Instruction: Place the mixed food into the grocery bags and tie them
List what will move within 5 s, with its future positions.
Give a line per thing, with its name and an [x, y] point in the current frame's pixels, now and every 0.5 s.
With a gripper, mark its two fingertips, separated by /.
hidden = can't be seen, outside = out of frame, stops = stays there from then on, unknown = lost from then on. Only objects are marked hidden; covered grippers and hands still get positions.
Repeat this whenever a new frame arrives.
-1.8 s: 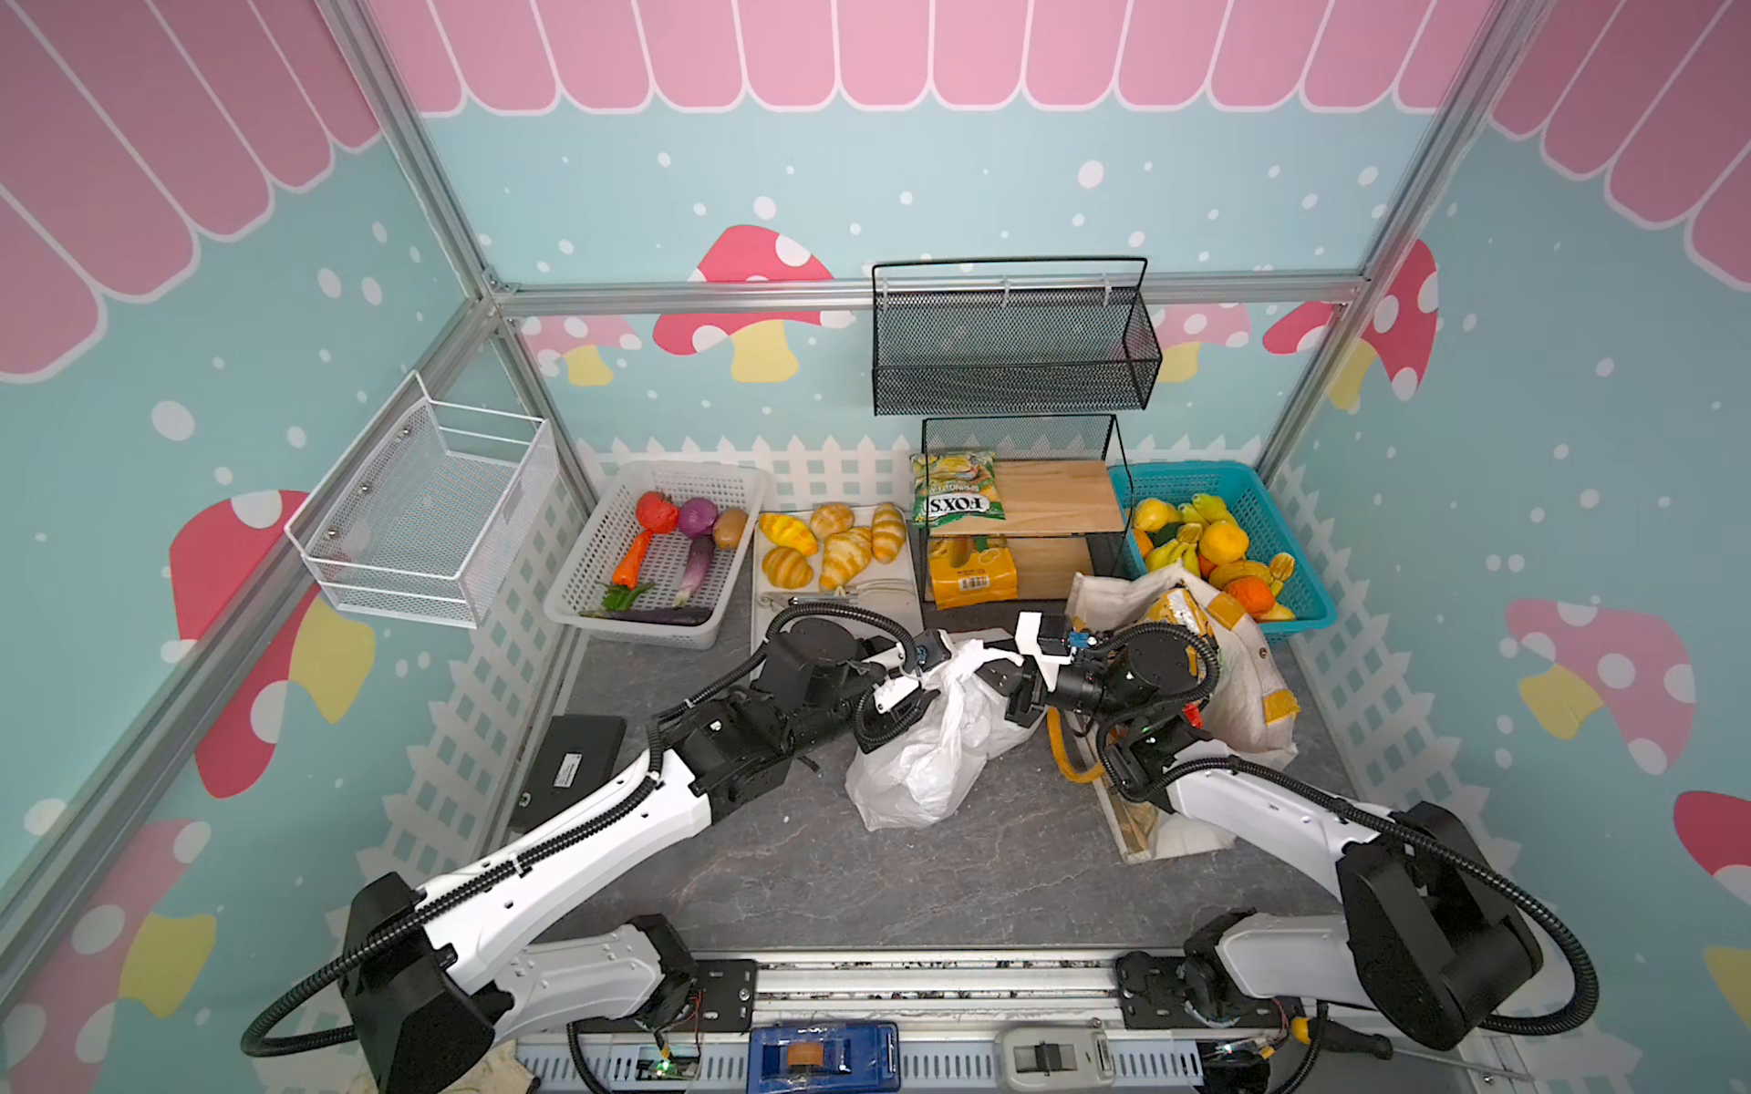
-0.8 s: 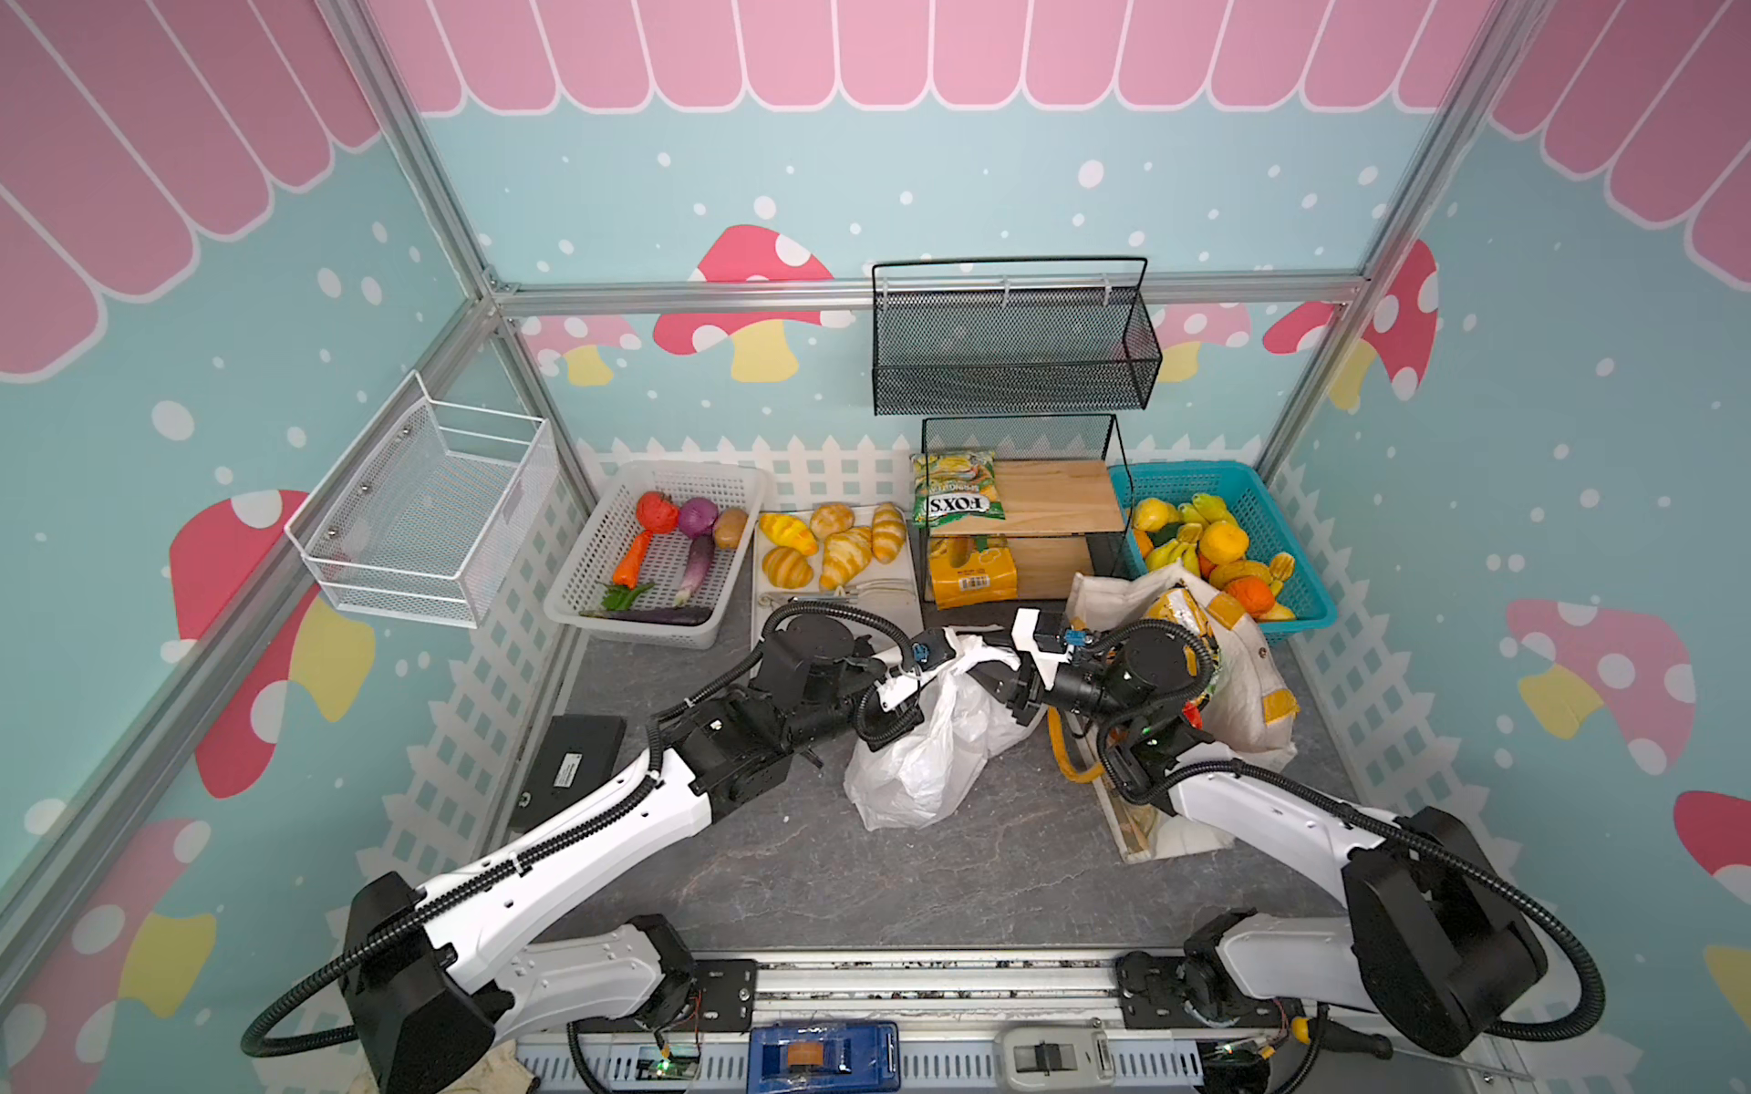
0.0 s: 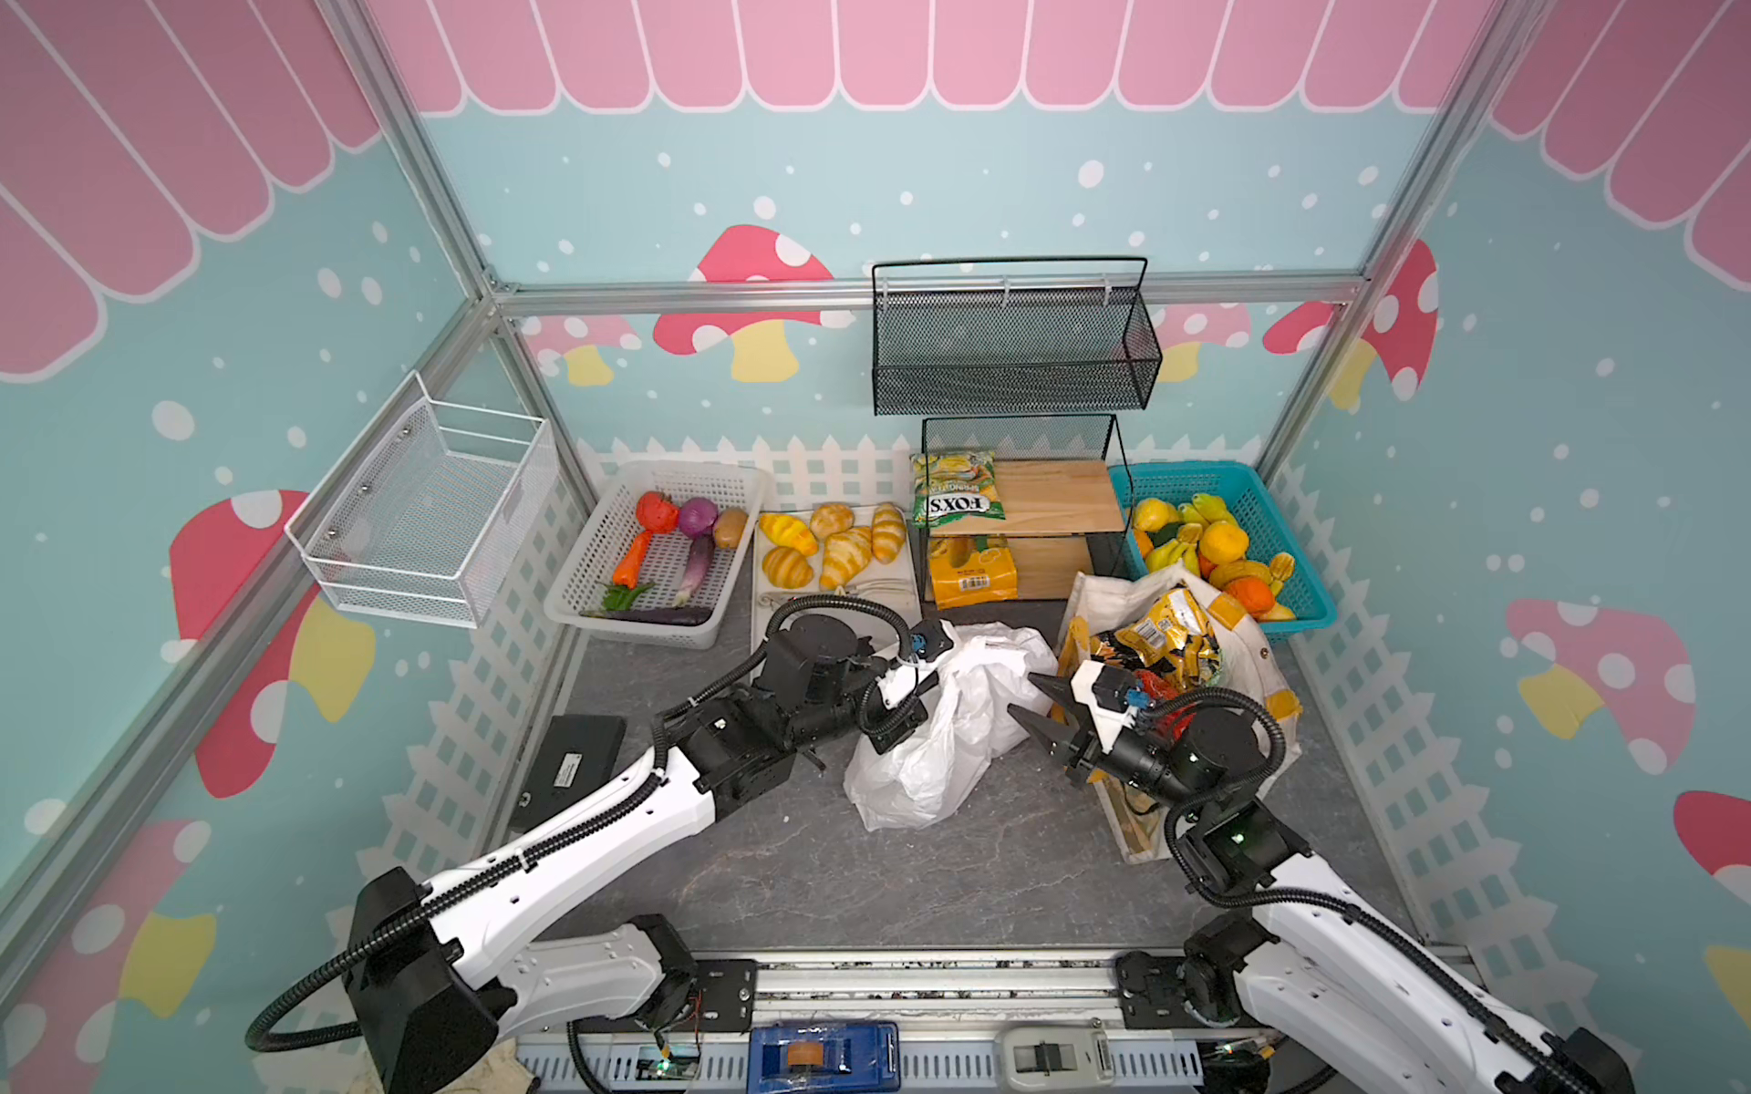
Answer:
robot's right gripper: [1010, 705]/[1028, 680] [989, 668]/[1007, 646] [990, 656]/[1008, 634] [987, 659]/[1000, 640] [995, 643]/[1001, 635] [999, 634]/[1000, 634] [1028, 645]/[1028, 645] [996, 675]/[1011, 657] [998, 661]/[1012, 644] [1006, 657]/[1017, 644] [1012, 647]/[1019, 638]

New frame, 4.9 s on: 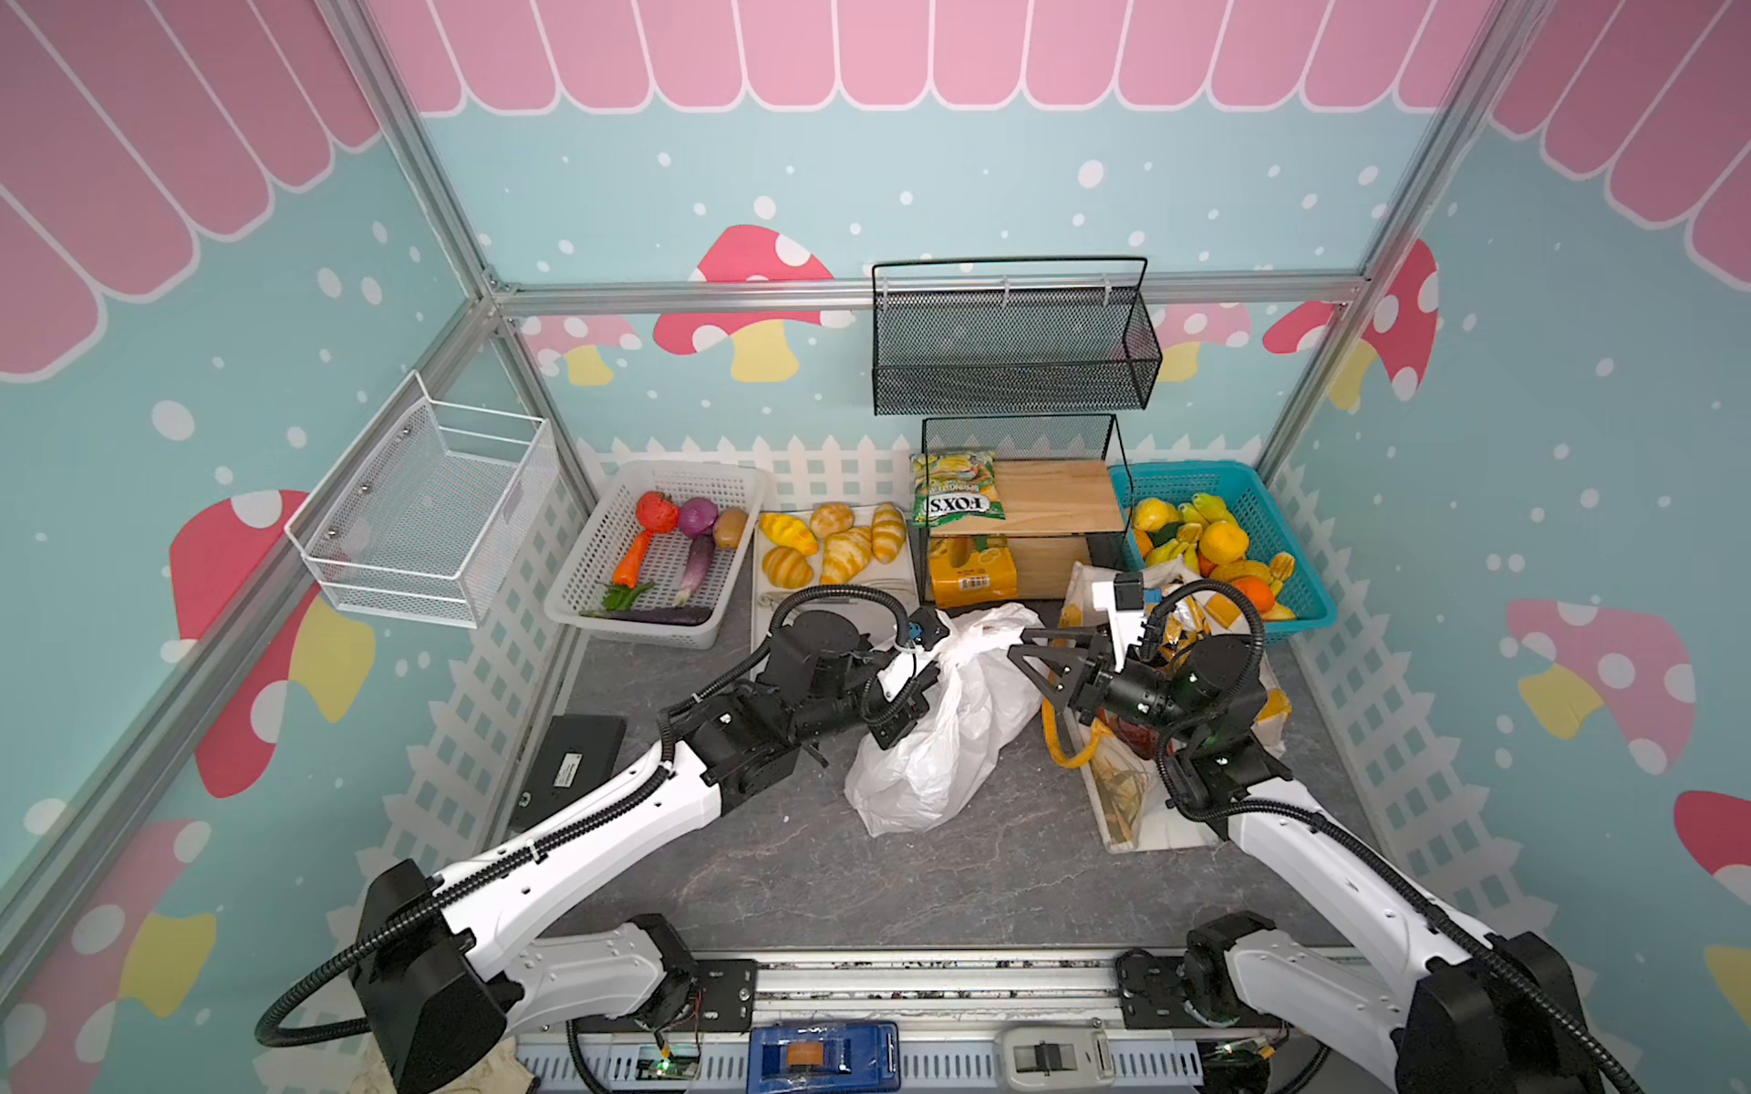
robot's left gripper: [944, 671]/[945, 671] [945, 671]/[945, 672] [944, 670]/[944, 671] [929, 655]/[930, 655] [908, 646]/[908, 647] [853, 660]/[854, 661] [819, 687]/[820, 687] [829, 675]/[829, 675] stops
robot's right gripper: [1012, 649]/[1020, 638] [1013, 643]/[1014, 641] [1015, 646]/[1015, 646] [1023, 659]/[1024, 658] [1054, 643]/[1055, 643] [1083, 647]/[1083, 647] [1071, 654]/[1072, 654] [1029, 665]/[1050, 651] [993, 668]/[1048, 610] [999, 655]/[1022, 613] [1008, 644]/[1023, 615]

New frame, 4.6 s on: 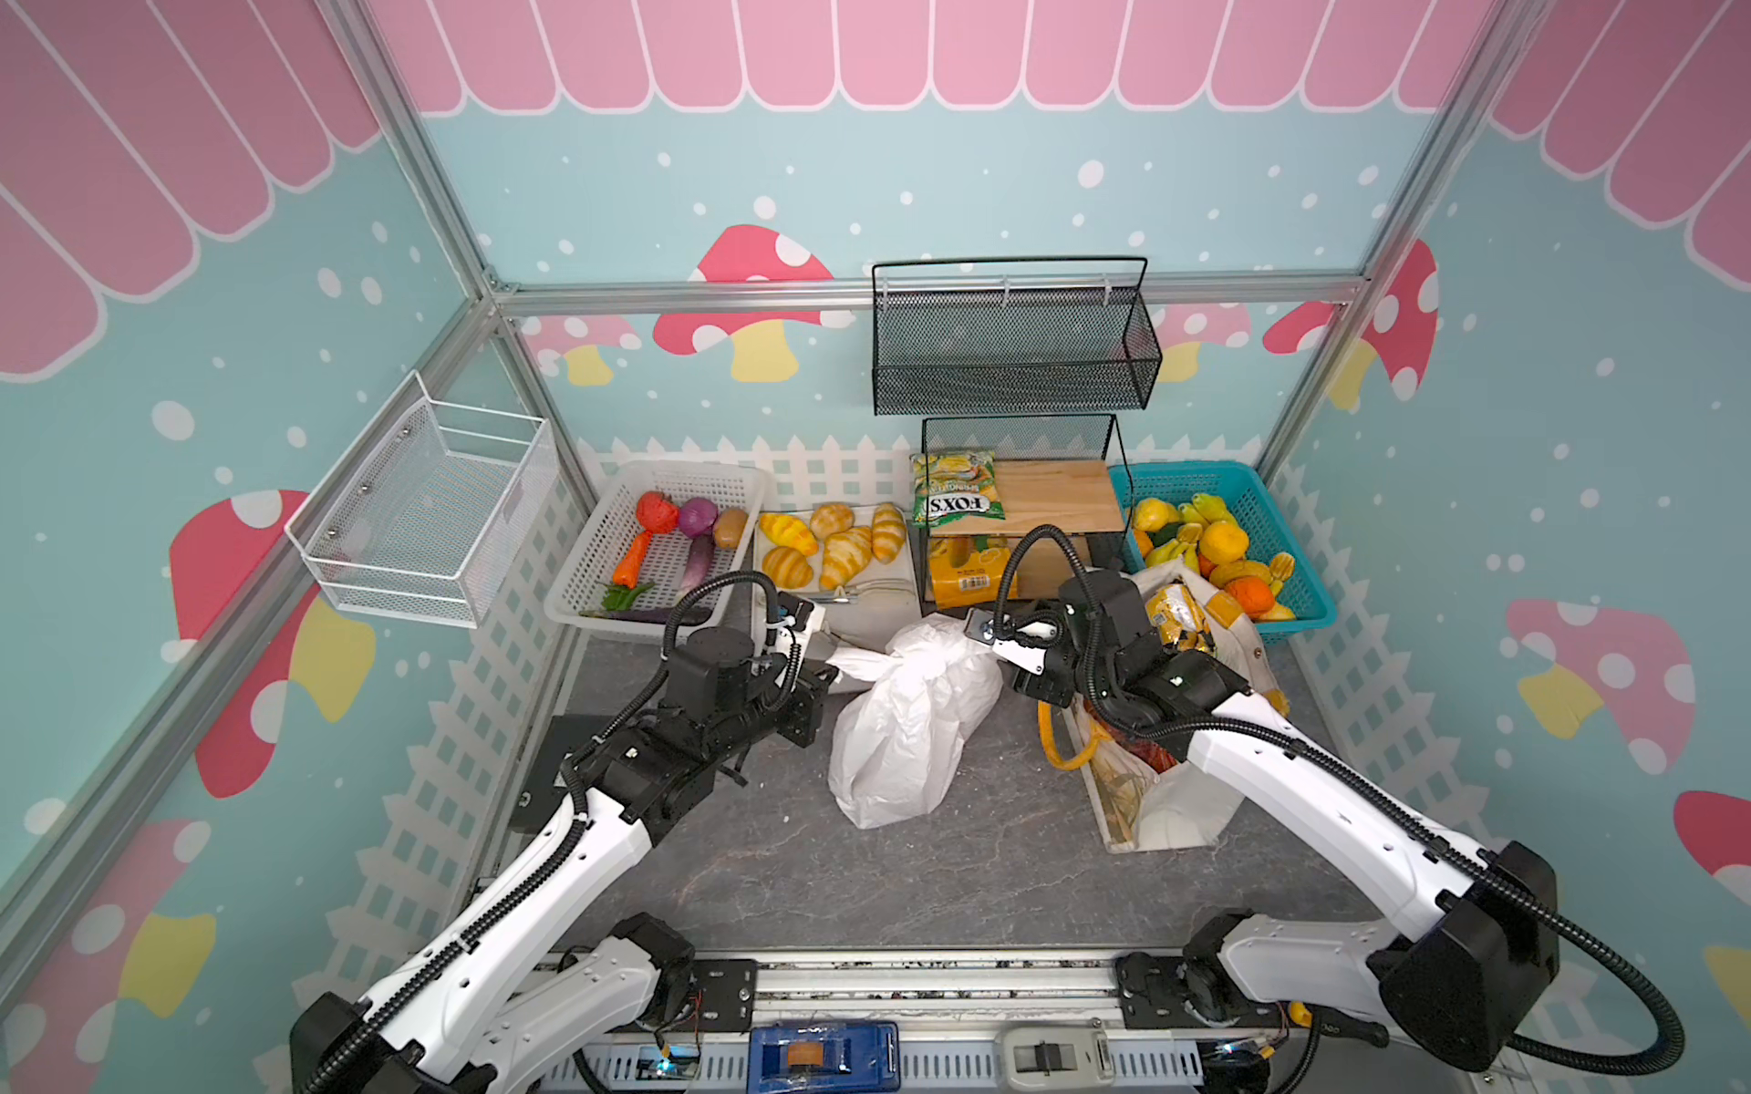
white plastic bag: [911, 717] [911, 717] [904, 717] [890, 717] [876, 717] [883, 734] [902, 669] [1007, 656] [1118, 646] [1150, 648] [1133, 661]
robot's left gripper: [836, 669]/[836, 669] [835, 667]/[836, 667] [831, 665]/[832, 665] [789, 688]/[790, 689] [762, 664]/[803, 679] [756, 661]/[800, 676] [728, 638]/[775, 644] [860, 634]/[895, 641] [1045, 668]/[1087, 678] [1084, 696]/[1099, 698] [1073, 704]/[1074, 704]
robot's right gripper: [1000, 656]/[1022, 615] [1006, 643]/[1024, 610] [1010, 625]/[1012, 622] [1012, 660]/[1016, 655] [908, 671]/[936, 597] [887, 699]/[895, 652] [917, 632]/[919, 628] [1154, 496]/[1157, 495] [1227, 587]/[1230, 587] [1187, 611]/[1189, 611] [1130, 646]/[1132, 646]

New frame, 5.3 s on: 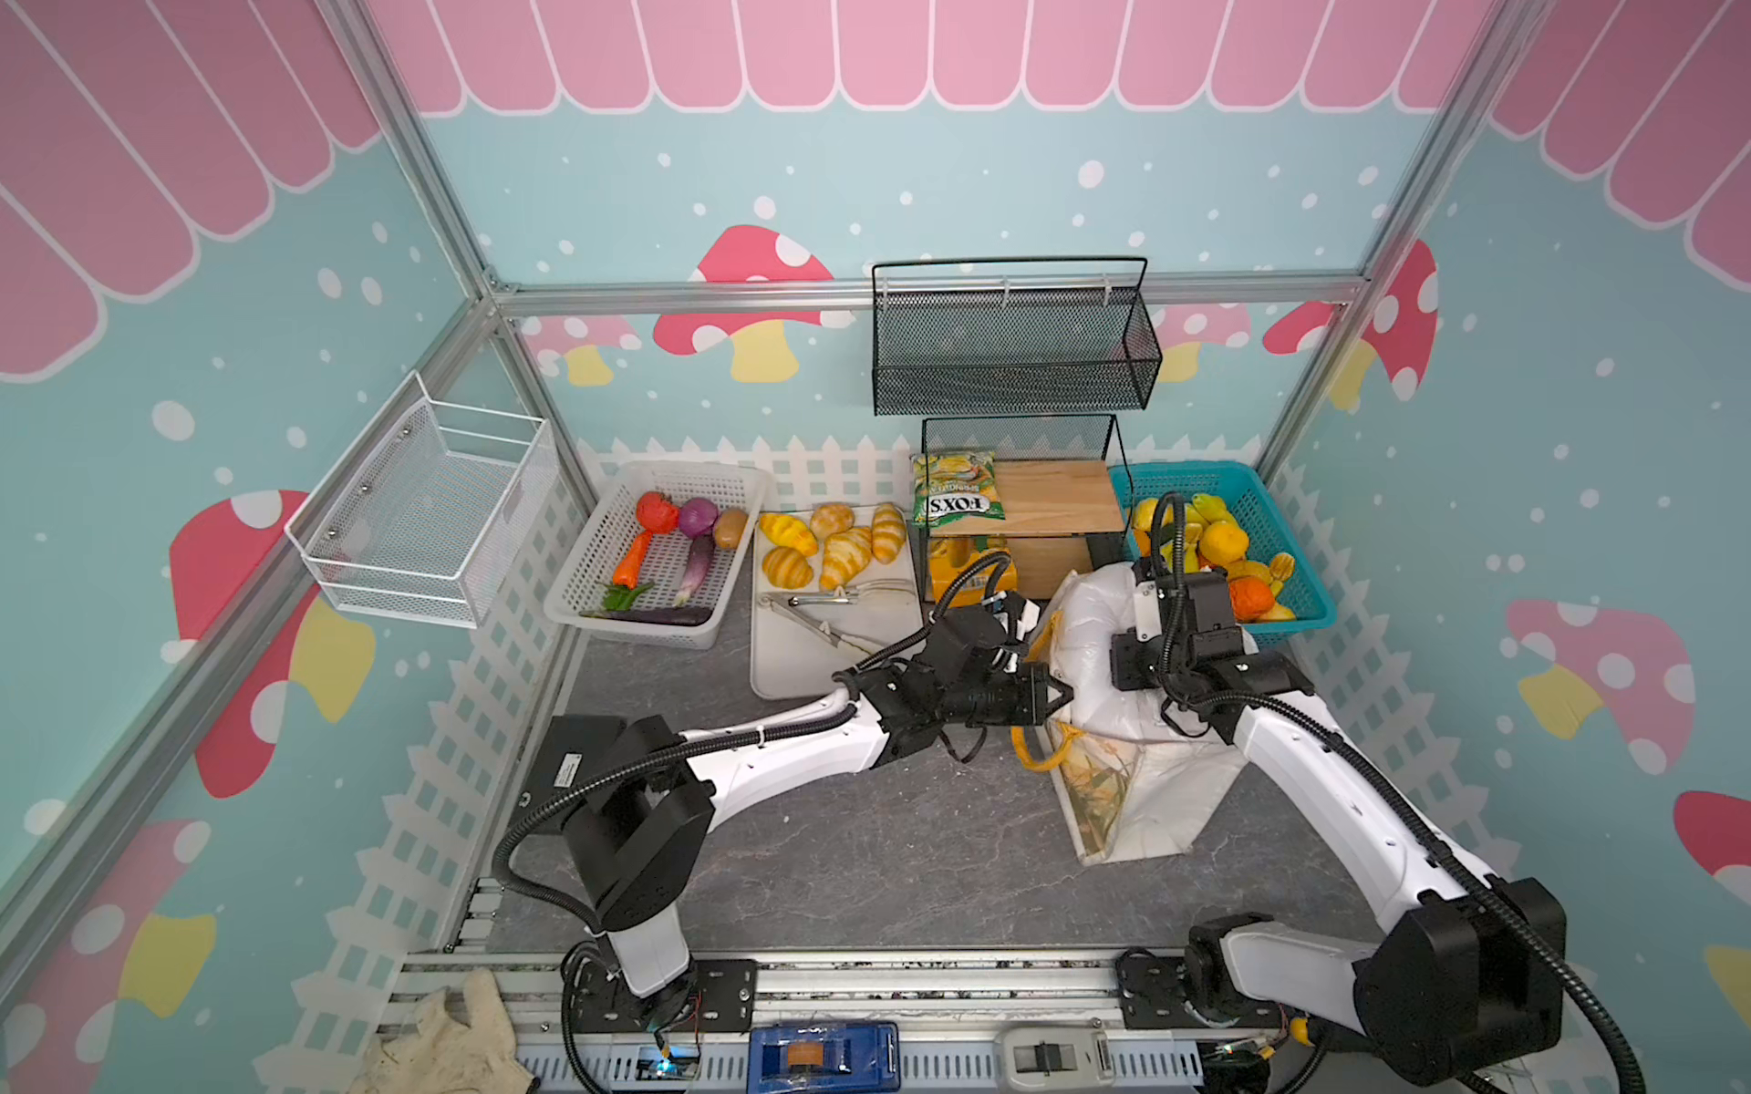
white plastic bag: [1127, 665] [1129, 686] [1161, 688] [1143, 687] [1083, 688] [1055, 686] [1053, 691] [1047, 690] [1027, 694] [996, 702] [984, 711]
canvas tote with yellow handles: [1149, 722] [1104, 742] [1135, 738] [1139, 729] [1099, 729] [1080, 730] [1066, 736] [1063, 736] [1047, 740] [1006, 748] [993, 755]
robot's left gripper: [1072, 694]/[1072, 694] [1076, 700]/[1076, 700] [1141, 667]/[1141, 667] [1098, 701]/[1098, 701] [1031, 704]/[1032, 704] [987, 715]/[987, 715] [984, 714]/[984, 714] [983, 712]/[983, 712] [964, 711]/[965, 711] [922, 715]/[923, 715] [904, 720]/[905, 720]
robot's right gripper: [1128, 646]/[1130, 646] [1088, 729]/[1089, 729] [1144, 622]/[1146, 622] [1119, 660]/[1120, 660] [1036, 682]/[1037, 682] [1005, 694]/[1015, 694] [1022, 629]/[1067, 621] [1085, 719]/[1104, 720] [1036, 731]/[1054, 731] [1020, 655]/[1052, 647] [989, 688]/[1011, 683]

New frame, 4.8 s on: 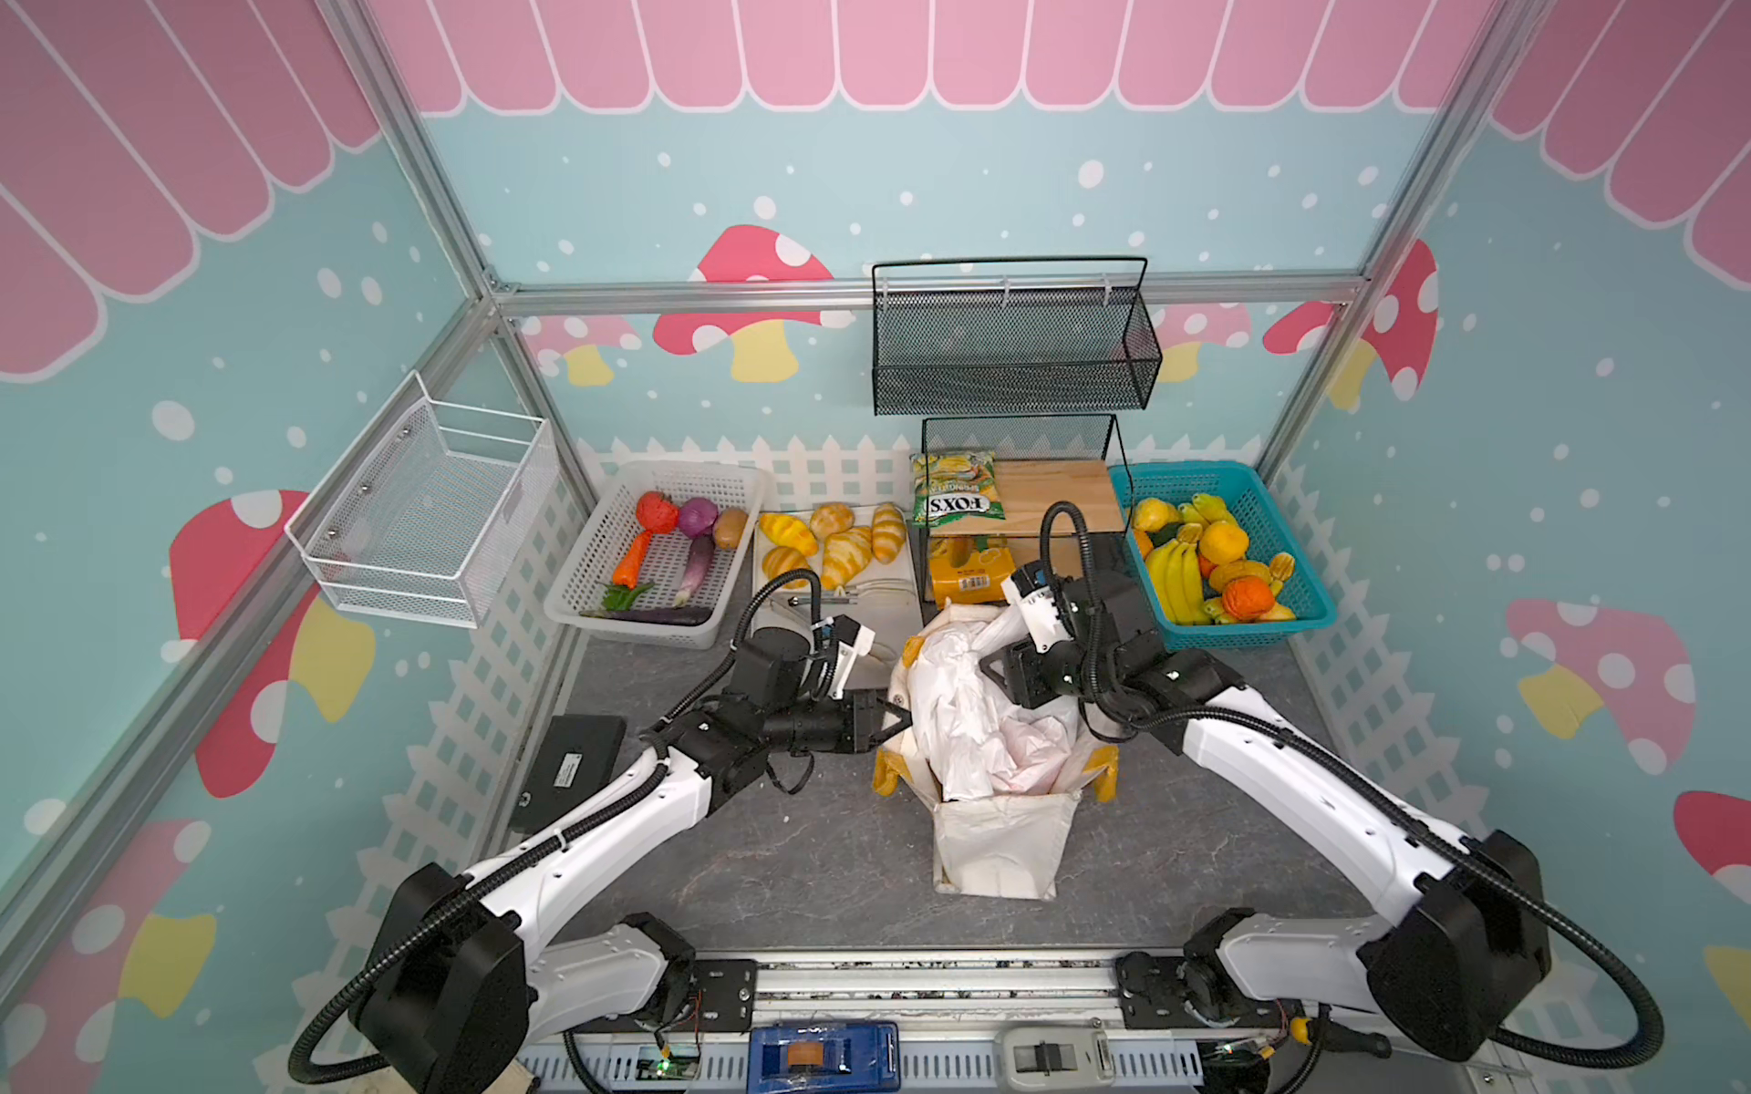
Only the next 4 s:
robot's left gripper: [910, 720]/[911, 720] [898, 723]/[899, 723] [897, 724]/[898, 724] [898, 724]/[899, 724] [894, 718]/[895, 718] [818, 652]/[860, 656] [682, 641]/[751, 630] [664, 668]/[726, 658] [669, 655]/[735, 647]
robot's right gripper: [984, 659]/[1010, 652] [988, 710]/[1011, 704] [982, 697]/[1023, 677] [949, 757]/[976, 735] [952, 710]/[995, 675] [1144, 557]/[1225, 564] [1168, 653]/[1238, 673] [1158, 658]/[1229, 672] [1149, 658]/[1220, 667]

